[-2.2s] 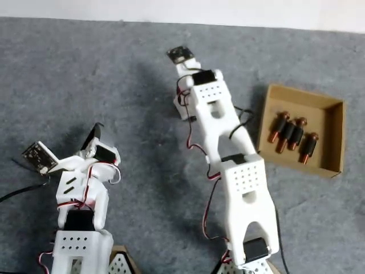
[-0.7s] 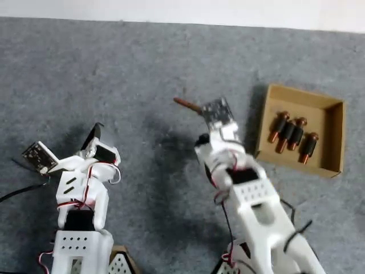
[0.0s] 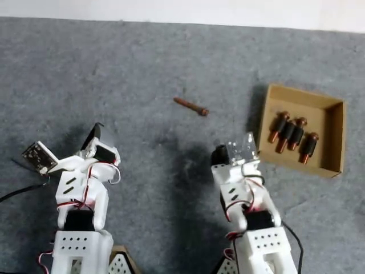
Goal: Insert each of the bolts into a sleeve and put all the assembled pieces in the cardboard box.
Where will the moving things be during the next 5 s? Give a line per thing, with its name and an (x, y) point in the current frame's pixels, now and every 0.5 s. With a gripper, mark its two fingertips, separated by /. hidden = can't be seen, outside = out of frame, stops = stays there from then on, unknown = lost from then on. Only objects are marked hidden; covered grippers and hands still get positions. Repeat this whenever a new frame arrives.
black sleeve: (222, 152) (225, 142) (228, 139) (229, 139) (230, 139) (233, 139) (236, 139) stops
left gripper: (99, 124)/(104, 127) (99, 124)/(104, 127) (99, 124)/(104, 127) (99, 124)/(104, 127) (98, 124)/(103, 126) (97, 126)/(102, 128) (96, 128)/(101, 129) (96, 130)/(101, 130) (96, 130)/(101, 130) (94, 130)/(99, 130) (89, 130)/(94, 131)
right gripper: (217, 148)/(226, 147) (217, 139)/(229, 137) (221, 136)/(233, 135) (222, 136)/(234, 135) (224, 136)/(236, 135) (226, 136)/(238, 134) (229, 136)/(241, 134) stops

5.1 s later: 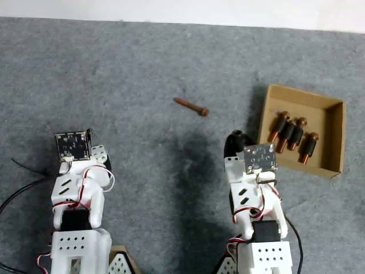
black sleeve: (237, 139) (237, 139) (237, 139) (237, 139) (237, 139) (237, 139) (237, 138) (238, 138) (238, 138) (243, 139) (253, 139)
left gripper: (88, 130)/(93, 131) (87, 131)/(93, 131) (111, 129)/(118, 131) (154, 121)/(158, 126) (181, 108)/(183, 119) (191, 102)/(190, 116) stops
right gripper: (230, 135)/(243, 134) (230, 135)/(243, 134) (230, 135)/(243, 134) (230, 135)/(243, 134) (230, 135)/(243, 134) (230, 135)/(243, 134) (231, 135)/(243, 134) (231, 135)/(244, 134) (231, 135)/(244, 134) (236, 135)/(248, 134) (246, 134)/(258, 135)

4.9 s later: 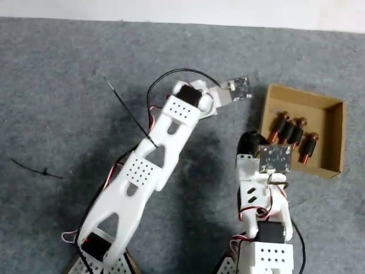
left gripper: (192, 102)/(191, 115) (188, 103)/(189, 116) (189, 104)/(188, 116) (187, 103)/(190, 115) (186, 101)/(189, 112) (183, 95)/(186, 107) (185, 96)/(186, 108) (187, 96)/(186, 109) (189, 97)/(186, 110) (178, 93)/(181, 106) (145, 110)/(151, 121)

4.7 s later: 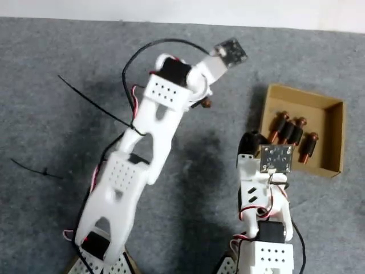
copper-coloured bolt: (194, 100) (194, 100) (194, 100) (194, 100) (194, 100) hidden hidden (193, 128) stops
black sleeve: (253, 140) (253, 140) (252, 138) (229, 84) (215, 53) hidden hidden hidden hidden hidden hidden
left gripper: (174, 92)/(179, 104) (126, 122)/(133, 131) (110, 159)/(119, 166) (108, 158)/(118, 164) stops
right gripper: (246, 135)/(259, 135) (246, 135)/(259, 135) (245, 132)/(258, 133) (223, 81)/(234, 80) (206, 60)/(216, 58) (195, 84)/(205, 81) (193, 106)/(203, 104) (195, 112)/(205, 109) (230, 84)/(241, 84) (259, 76)/(271, 77) (262, 101)/(275, 102)

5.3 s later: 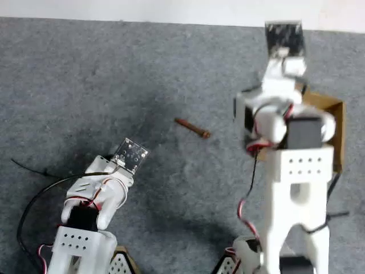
copper-coloured bolt: (193, 128) (193, 128) (193, 128) (193, 128) hidden hidden hidden hidden hidden hidden (183, 112)
black sleeve: hidden (233, 156) (235, 156) (240, 154) (244, 153) (246, 154) (246, 154) (244, 152) (234, 150) (216, 150) (204, 152)
left gripper: (107, 158)/(117, 163) (107, 158)/(117, 163) (95, 156)/(108, 160) (130, 108)/(144, 116) (165, 103)/(175, 118) (182, 117)/(185, 136) (189, 122)/(188, 136) (190, 121)/(190, 128) (182, 114)/(186, 119) (180, 109)/(186, 113) (181, 108)/(190, 112)
right gripper: (261, 120)/(273, 120) (227, 155)/(238, 154) (229, 155)/(241, 154) (234, 151)/(246, 150) (238, 150)/(250, 149) (239, 150)/(252, 150) (239, 150)/(252, 150) (237, 149)/(250, 148) (227, 148)/(240, 146) (209, 148)/(221, 145) (197, 150)/(208, 146)

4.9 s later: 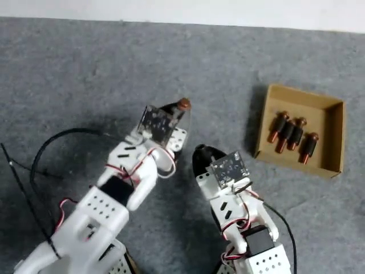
copper-coloured bolt: (181, 109) (189, 126) (179, 123) (168, 121) (164, 122) (165, 126) (164, 126) (167, 130) (177, 146) (197, 142) (232, 133)
black sleeve: (204, 152) (205, 151) (199, 148) (194, 145) (190, 143) (188, 143) (185, 144) (184, 145) (182, 151) (197, 142) (232, 132)
left gripper: (180, 104)/(189, 108) (184, 121)/(196, 125) (171, 118)/(183, 121) (159, 115)/(171, 117) (153, 115)/(166, 116) (154, 117)/(166, 117) (152, 118)/(164, 117) (156, 121)/(168, 120) (168, 136)/(180, 135) (167, 136)/(196, 144) (127, 122)/(154, 115)
right gripper: (197, 150)/(208, 147) (198, 149)/(209, 145) (192, 146)/(203, 141) (186, 142)/(198, 137) (181, 139)/(194, 134) (179, 140)/(192, 134) (176, 141)/(189, 134) (175, 142)/(188, 135) (172, 146)/(186, 139) (188, 138)/(201, 131) (224, 127)/(238, 124)

